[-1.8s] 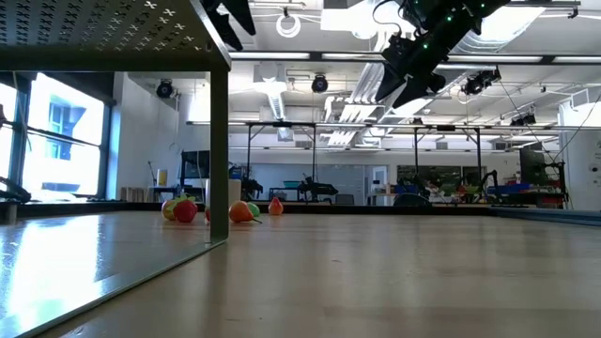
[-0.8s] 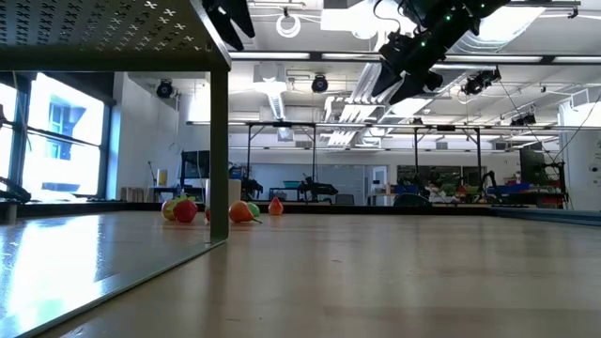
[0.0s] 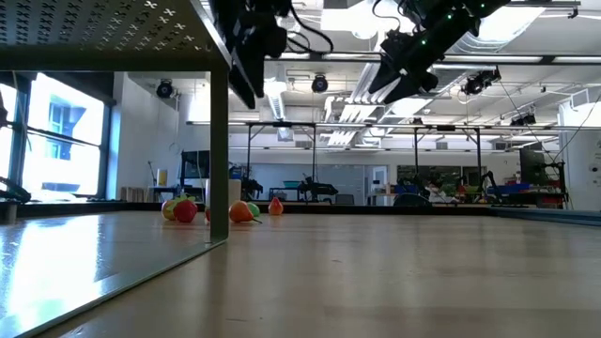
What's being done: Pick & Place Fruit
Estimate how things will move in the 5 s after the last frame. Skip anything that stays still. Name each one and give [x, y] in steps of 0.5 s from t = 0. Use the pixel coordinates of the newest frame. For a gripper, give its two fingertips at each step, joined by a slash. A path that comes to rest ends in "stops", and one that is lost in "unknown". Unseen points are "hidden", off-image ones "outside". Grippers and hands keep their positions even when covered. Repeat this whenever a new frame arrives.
orange pear with stem: [241, 212] [241, 212] [241, 212] [241, 212] [241, 212] [241, 212] [241, 212] [243, 212] [252, 192] [265, 124] [257, 36]
robot's left gripper: [255, 100]/[263, 89] [238, 145]/[247, 138] [235, 183]/[241, 179] [245, 188]/[250, 183] [244, 200]/[251, 197] [244, 207]/[252, 204] [239, 223]/[246, 221] [239, 224]/[243, 223] [254, 203]/[259, 200] [269, 140]/[275, 133] [258, 45]/[262, 32]

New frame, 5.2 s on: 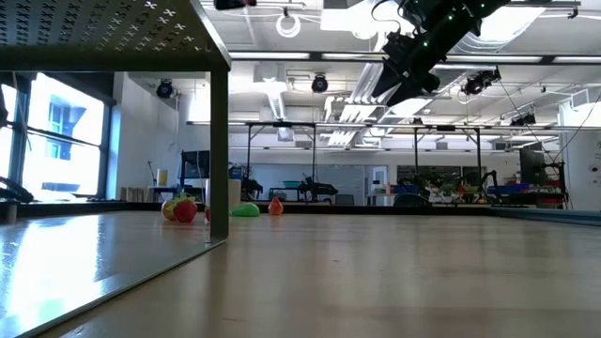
robot's left gripper: [256, 7]/outside outside outside outside outside outside outside [227, 13]/outside [204, 54]/[218, 50] [205, 63]/[220, 60] [172, 114]/[190, 114]

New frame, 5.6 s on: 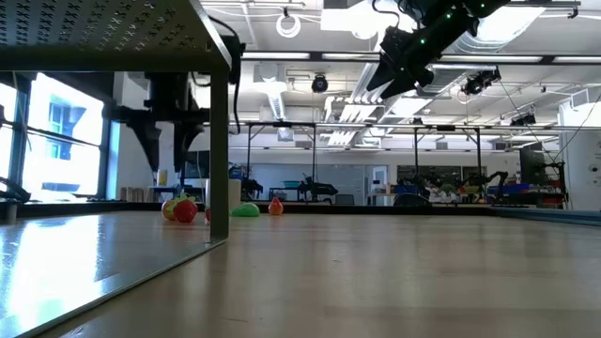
yellow-orange round fruit: [171, 210] [170, 210] [168, 210] [167, 210] [168, 210] [203, 168] [260, 99] [277, 27] hidden hidden hidden
robot's left gripper: [162, 163]/[181, 163] [162, 192]/[182, 191] [166, 209]/[186, 206] [161, 212]/[182, 209] [164, 212]/[180, 210] [192, 193]/[208, 189] [255, 111]/[267, 103] [276, 37]/[285, 24] outside outside outside
robot's right gripper: [369, 89]/[382, 97] [369, 89]/[382, 97] [369, 89]/[382, 97] [369, 89]/[382, 97] [369, 89]/[382, 97] [369, 89]/[382, 97] [369, 89]/[382, 97] [369, 89]/[382, 97] [369, 90]/[382, 96] [367, 88]/[382, 99] [363, 123]/[377, 132]

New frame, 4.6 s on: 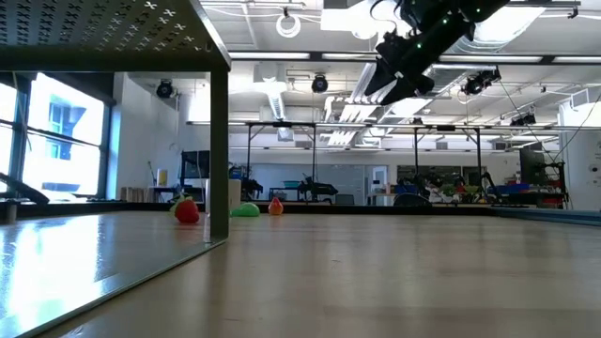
robot's left gripper: outside outside outside outside outside outside [243, 45]/[269, 29] [243, 63]/[267, 51] [238, 81]/[262, 72] [235, 134]/[261, 126] [204, 180]/[232, 175]
robot's right gripper: [367, 92]/[382, 102] [361, 125]/[375, 133] [361, 123]/[375, 131] [361, 116]/[373, 125] [373, 57]/[382, 70] [384, 60]/[396, 67] [382, 55]/[390, 66] [382, 55]/[387, 63] [395, 29]/[395, 29] [408, 25]/[409, 25] [409, 32]/[409, 32]

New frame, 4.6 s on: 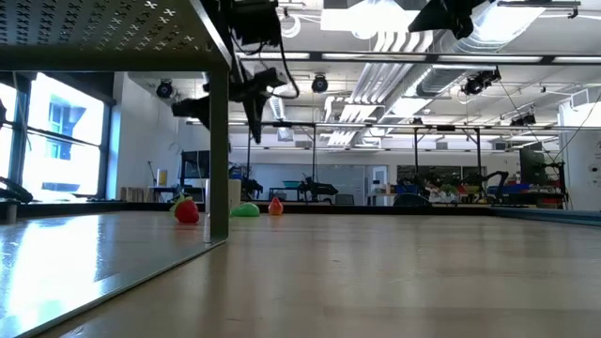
small red fruit: hidden hidden hidden hidden hidden hidden hidden hidden hidden [225, 214] [243, 162]
robot's left gripper: [234, 143]/[261, 135] [205, 186]/[234, 181] [222, 189]/[249, 182] [229, 185]/[256, 178] [233, 185]/[260, 176] [230, 205]/[258, 197] [226, 214]/[255, 206] [228, 214]/[248, 209] [234, 212]/[243, 210] [238, 211]/[238, 211] [263, 191]/[263, 191]
robot's right gripper: [408, 28]/[408, 28] [409, 32]/[409, 32] [408, 31]/[408, 32] [408, 31]/[408, 31] [414, 42]/[415, 42] stops

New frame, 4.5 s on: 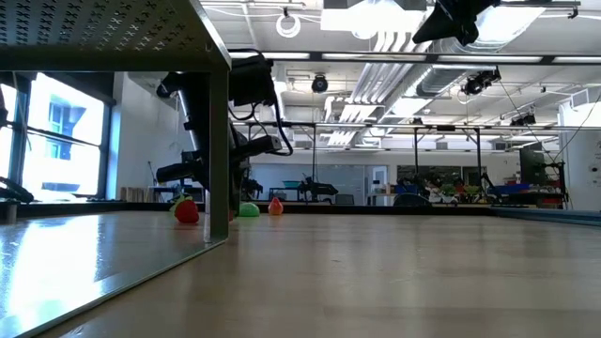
small red fruit: [225, 214] [243, 162] [260, 110] [277, 58] hidden hidden hidden hidden hidden hidden hidden
robot's left gripper: [238, 211]/[238, 211] [263, 191]/[263, 191] [304, 118]/[304, 118] [295, 60]/[295, 60] [259, 11]/[259, 11] outside outside outside outside outside outside

